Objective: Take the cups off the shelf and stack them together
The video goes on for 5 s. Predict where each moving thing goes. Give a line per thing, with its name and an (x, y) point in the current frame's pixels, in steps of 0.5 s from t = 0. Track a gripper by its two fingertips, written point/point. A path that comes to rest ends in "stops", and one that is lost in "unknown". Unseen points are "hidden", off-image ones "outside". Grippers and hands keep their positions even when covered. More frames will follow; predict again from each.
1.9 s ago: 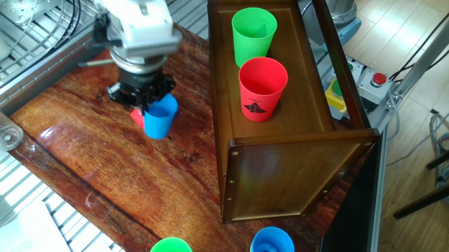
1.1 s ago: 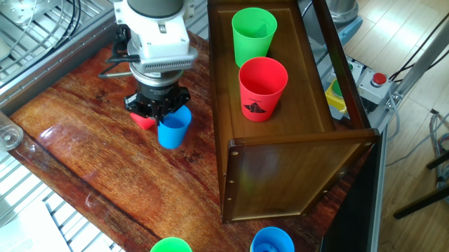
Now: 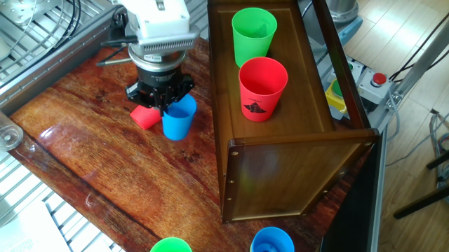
blue plastic cup: (179, 116) (174, 124) (168, 132) (161, 137) (160, 141) (163, 141) (163, 142) (162, 143) (155, 146) stops
gripper: (164, 111)/(164, 111) (165, 112)/(164, 112) (154, 129)/(153, 129) (143, 135)/(143, 135) (142, 140)/(141, 140) (149, 139)/(148, 140) (155, 137)/(148, 139) (154, 135)/(144, 139) (150, 127)/(137, 133) (161, 95)/(149, 100) (177, 56)/(175, 57)

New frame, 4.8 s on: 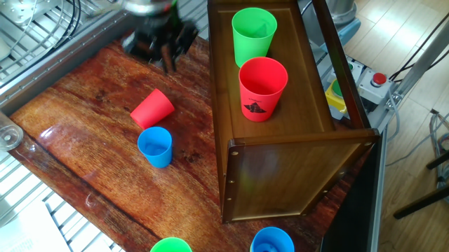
green plastic cup: (253, 37) (253, 37) (253, 37) (253, 37) (253, 37) (253, 37) (253, 37) (251, 39) (245, 38) (216, 42) (177, 68)
red cup with black print: (152, 109) (152, 109) (152, 109) (153, 110) (156, 112) (162, 118) (166, 123) (163, 119) stops
gripper: (177, 62)/(168, 65) (176, 50)/(175, 50) (171, 59)/(167, 60) (196, 34)/(179, 39) (227, 12)/(204, 19) (248, 7)/(220, 15) (251, 15)/(221, 23) (242, 33)/(220, 39) (227, 38)/(226, 38) (208, 31)/(207, 32) (153, 65)/(152, 66)

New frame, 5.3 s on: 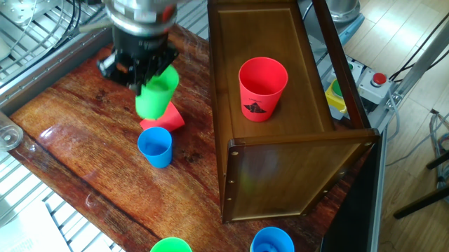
green plastic cup: (156, 91) (166, 97) (179, 90) (167, 105) (151, 125) (148, 131) (153, 130) (155, 135) (155, 141) stops
gripper: (141, 91)/(140, 91) (154, 96)/(153, 96) (166, 86)/(165, 87) (150, 106)/(149, 106) (132, 131)/(131, 131) (132, 132)/(132, 132) (138, 132)/(138, 132) (142, 132)/(141, 133) (146, 129)/(135, 133) (149, 120)/(138, 125) (173, 77)/(161, 80)

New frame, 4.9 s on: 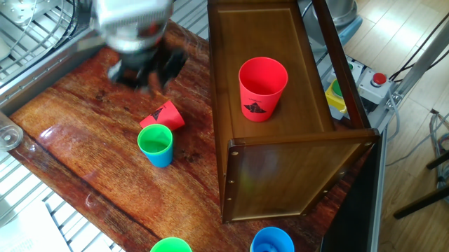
red cup with black print: (262, 88) (262, 88) (262, 88) (262, 88) (262, 88) (262, 88) (261, 88) (260, 89) (250, 85) (217, 91) (170, 105)
gripper: (166, 87)/(155, 90) (181, 58)/(180, 59) (180, 64)/(179, 65) (226, 44)/(208, 47) (258, 37)/(236, 39) (261, 53)/(240, 55) (255, 69)/(234, 70) (245, 79)/(233, 79) (231, 76)/(230, 76) (192, 71)/(191, 71) (144, 97)/(143, 97)

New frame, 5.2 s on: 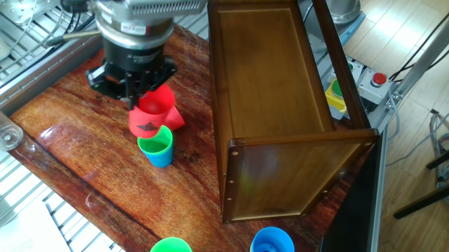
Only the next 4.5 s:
red cup with black print: (152, 110) (149, 103) (157, 100) (152, 110) (152, 118) (153, 127) (155, 130) (155, 139) stops
gripper: (135, 102)/(134, 103) (138, 95)/(137, 96) (140, 93)/(140, 93) (134, 112)/(133, 112) (133, 122)/(132, 122) (139, 121)/(138, 122) (148, 119)/(136, 122) (144, 110)/(142, 110) (163, 53)/(162, 53) (192, 15)/(192, 15)

